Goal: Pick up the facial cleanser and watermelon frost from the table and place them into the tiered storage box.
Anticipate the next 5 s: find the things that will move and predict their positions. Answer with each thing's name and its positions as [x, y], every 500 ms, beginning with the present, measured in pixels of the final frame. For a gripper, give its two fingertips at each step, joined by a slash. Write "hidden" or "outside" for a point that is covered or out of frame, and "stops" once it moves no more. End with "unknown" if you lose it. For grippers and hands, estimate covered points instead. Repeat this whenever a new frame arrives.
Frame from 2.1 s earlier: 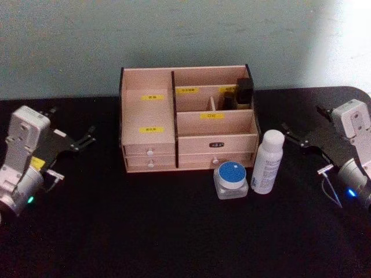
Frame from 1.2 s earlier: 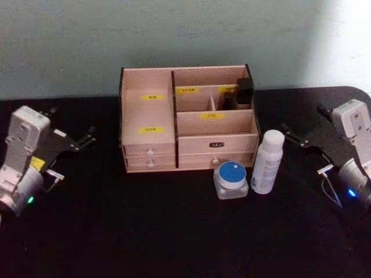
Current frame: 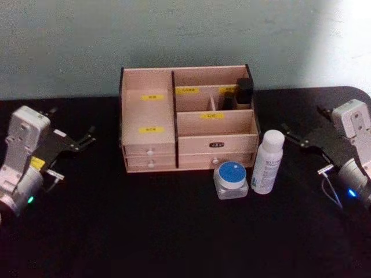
white spray bottle: [267, 163] [267, 163] [267, 163] [267, 163] [267, 163] [267, 163] [267, 163] [266, 163] [266, 162] [277, 134] [257, 103]
robot's right gripper: [286, 125]/[319, 106] [292, 139]/[326, 119] [294, 169]/[327, 147] [271, 175]/[301, 154] [257, 167]/[286, 148] [251, 163]/[280, 146] [251, 163]/[279, 146] [256, 159]/[274, 149] [258, 157]/[275, 146] [268, 130]/[287, 119] [249, 97]/[267, 86]

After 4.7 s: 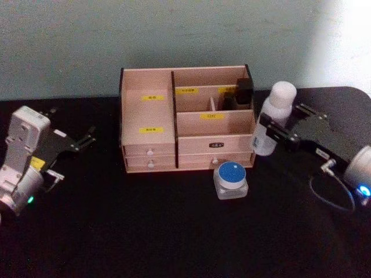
white spray bottle: [273, 119] [246, 93] [219, 74] [207, 75] [199, 79] [199, 88] [201, 94] stops
robot's right gripper: [265, 115]/[283, 103] [239, 88]/[256, 76] [211, 69]/[227, 59] [197, 65]/[213, 55] [189, 74]/[205, 64] [190, 84]/[206, 74] [193, 90]/[208, 81] [194, 91]/[209, 82] [190, 94]/[214, 80] [190, 90]/[216, 74] [202, 111]/[228, 90]

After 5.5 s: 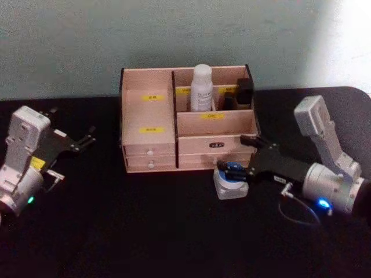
robot's right gripper: [219, 160]/[242, 136] [230, 184]/[251, 158] [232, 190]/[254, 164] [230, 188]/[251, 164] [224, 186]/[245, 163] [221, 185]/[242, 161] [219, 184]/[240, 160] [220, 185]/[241, 161] [221, 184]/[241, 161] [223, 181]/[238, 164] [222, 181]/[237, 163]

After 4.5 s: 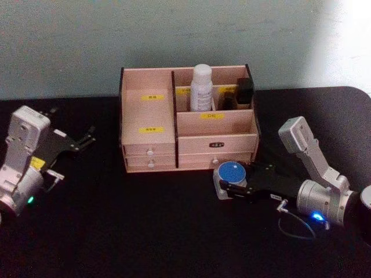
clear jar with blue lid: [230, 181] [229, 181] [212, 155] [196, 129] [180, 111] [165, 104] [152, 100] [150, 107] stops
robot's right gripper: [223, 181]/[238, 164] [222, 181]/[237, 163] [217, 161]/[233, 141] [193, 129]/[209, 110] [168, 105]/[185, 87] [150, 93]/[167, 77] [142, 99]/[158, 83] [140, 106]/[156, 90] [141, 108]/[157, 92] [138, 111]/[160, 89] [138, 106]/[160, 84]

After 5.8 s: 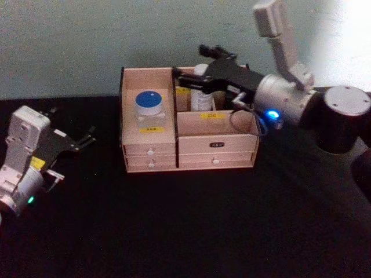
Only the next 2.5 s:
robot's right gripper: [173, 69]/[200, 48] [244, 62]/[276, 46] [275, 100]/[309, 88] [274, 129]/[307, 119] [275, 133]/[307, 125] [275, 133]/[307, 125]

